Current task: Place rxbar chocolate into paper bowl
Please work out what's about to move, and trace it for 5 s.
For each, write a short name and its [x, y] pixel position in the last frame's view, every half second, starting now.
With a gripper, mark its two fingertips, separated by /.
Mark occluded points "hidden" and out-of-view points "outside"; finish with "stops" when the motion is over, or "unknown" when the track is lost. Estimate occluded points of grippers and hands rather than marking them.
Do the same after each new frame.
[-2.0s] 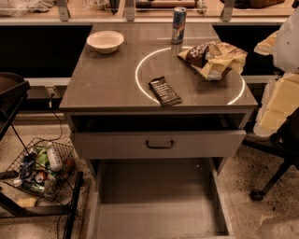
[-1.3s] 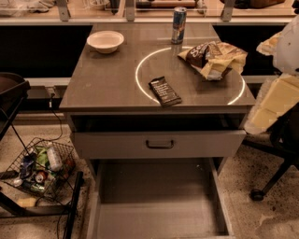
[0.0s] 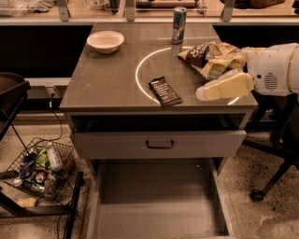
robot gripper with yellow fingers: [199, 95]/[232, 52] [194, 97]/[233, 55] [175, 108]/[223, 71] [161, 111]/[209, 76] [146, 109]/[195, 72] [137, 106]/[182, 73] [131, 102]/[174, 72] [135, 96]/[179, 68] [140, 98]/[184, 70] [147, 104]/[190, 77] [150, 103]/[186, 82]

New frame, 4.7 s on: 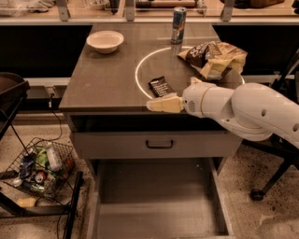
dark chocolate rxbar: [165, 91] [165, 91] [165, 90] [162, 91] [159, 91] [154, 84] [144, 55] [132, 27] [118, 16] [108, 9] [109, 7]
robot gripper with yellow fingers: [149, 105]/[192, 79] [151, 102]/[183, 83] [156, 97]/[172, 86] [156, 96]/[169, 87] [154, 95]/[166, 87] [150, 89]/[161, 80] [141, 59]/[151, 49] [129, 29]/[139, 21] [115, 17]/[124, 10] [105, 10]/[114, 3] [106, 8]/[114, 1]

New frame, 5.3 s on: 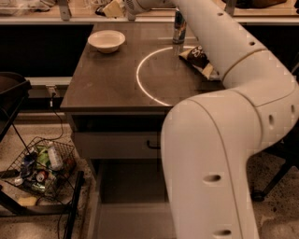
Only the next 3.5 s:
dark chocolate rxbar: [108, 10] [108, 15] [107, 21] [104, 30] [102, 35] [101, 37] [101, 38] [104, 42]
robot gripper with yellow fingers: [104, 11]/[112, 4] [103, 16]/[111, 10] [102, 22]/[110, 16] [100, 30]/[107, 24] [97, 35]/[105, 29] [96, 37]/[104, 31] [96, 37]/[103, 32] [94, 41]/[107, 30]

